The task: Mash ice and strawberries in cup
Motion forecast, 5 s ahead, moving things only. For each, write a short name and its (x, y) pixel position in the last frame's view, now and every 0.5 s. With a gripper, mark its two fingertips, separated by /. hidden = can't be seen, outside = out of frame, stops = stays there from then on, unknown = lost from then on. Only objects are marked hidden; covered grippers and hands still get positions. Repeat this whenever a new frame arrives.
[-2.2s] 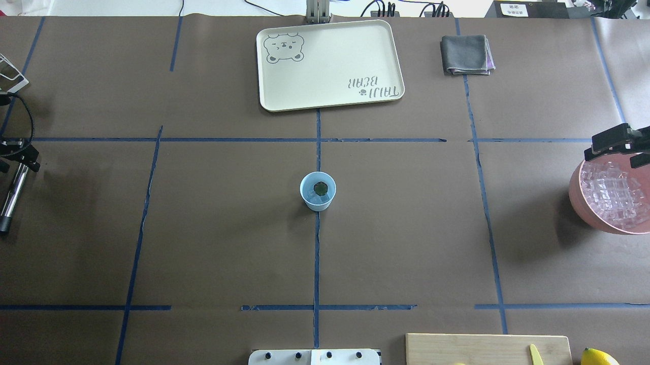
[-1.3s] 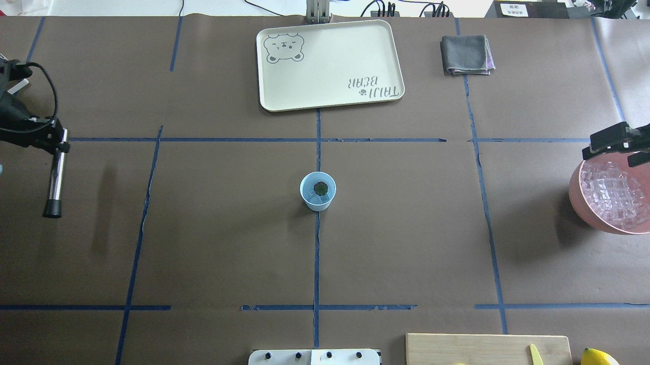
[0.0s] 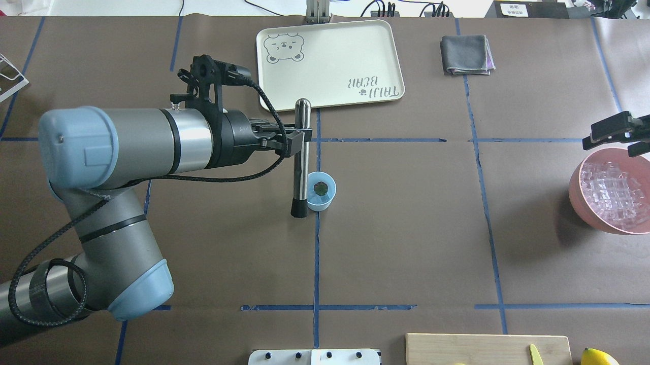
steel muddler with black tip: (301, 158) (308, 160) (314, 162) (321, 164) (324, 167) (326, 170) (328, 170) (343, 154) (293, 135) (242, 117) (140, 111)
robot's left gripper: (303, 125)/(315, 129) (315, 113)/(327, 121) (314, 128)/(327, 136) (322, 143)/(334, 151) (326, 148)/(338, 156) (325, 157)/(337, 165) (333, 153)/(345, 161) (342, 129)/(355, 138) (316, 99)/(328, 108) (235, 89)/(246, 97) (113, 86)/(126, 92)

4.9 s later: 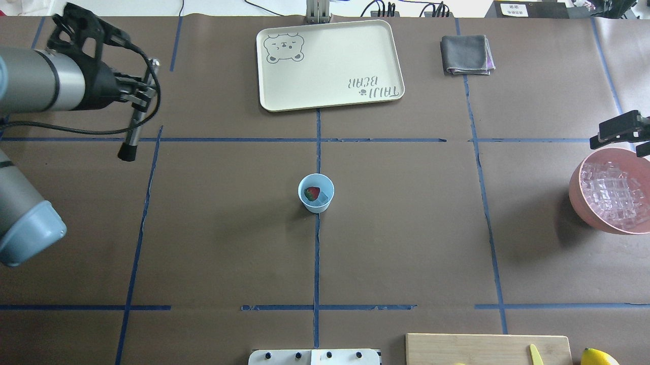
steel muddler with black tip: (140, 111) (79, 141) (16, 172) (1, 179) (0, 184) (1, 186) stops
robot's left gripper: (137, 85)/(150, 92) (43, 115)/(56, 117) (7, 151)/(22, 151) outside/(12, 168) outside/(12, 172) outside/(12, 172) outside/(15, 173) outside/(27, 166) outside outside outside
robot's right gripper: (593, 145)/(636, 152) (592, 145)/(635, 152) (593, 145)/(636, 152) (593, 145)/(636, 152) (593, 144)/(636, 152) (593, 144)/(636, 151) (593, 144)/(636, 152) (595, 147)/(638, 154) (625, 159)/outside outside outside

